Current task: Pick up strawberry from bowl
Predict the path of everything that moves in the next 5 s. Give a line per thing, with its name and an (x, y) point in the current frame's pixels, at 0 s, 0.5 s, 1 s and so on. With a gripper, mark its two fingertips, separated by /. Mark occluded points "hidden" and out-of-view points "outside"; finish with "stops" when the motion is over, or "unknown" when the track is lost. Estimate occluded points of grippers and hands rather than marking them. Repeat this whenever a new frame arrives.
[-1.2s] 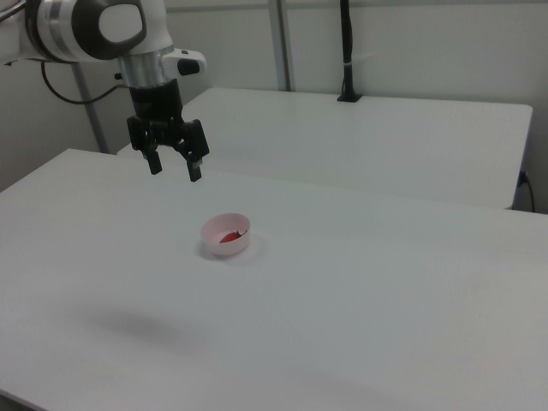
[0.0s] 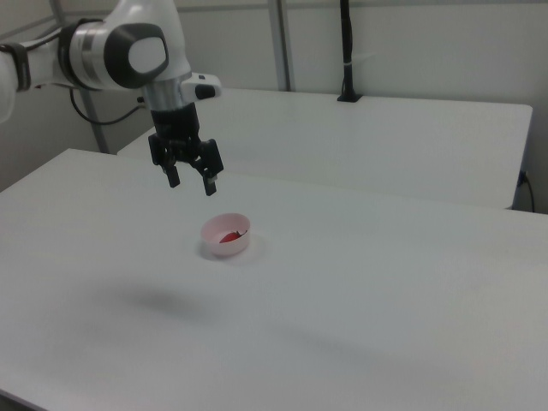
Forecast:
red strawberry: (230, 240) (230, 240) (230, 240) (230, 240) (227, 239) (224, 238) (221, 229) (216, 213) (255, 233) (299, 258) (311, 265)
gripper: (212, 193)/(179, 186) (218, 206)/(196, 194) (229, 222)/(213, 209) (236, 232)/(222, 219) (239, 242)/(226, 229) (235, 248)/(223, 237) (235, 245)/(226, 237) (230, 218)/(221, 211) (267, 230)/(253, 225) (317, 261)/(303, 255) (331, 273)/(310, 263)

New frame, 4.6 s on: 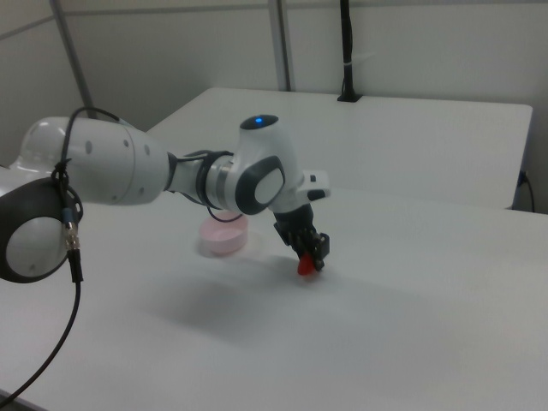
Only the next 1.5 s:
gripper: (322, 268)/(308, 261) (335, 269)/(309, 257) (288, 210)/(259, 201) (186, 169)/(154, 165)

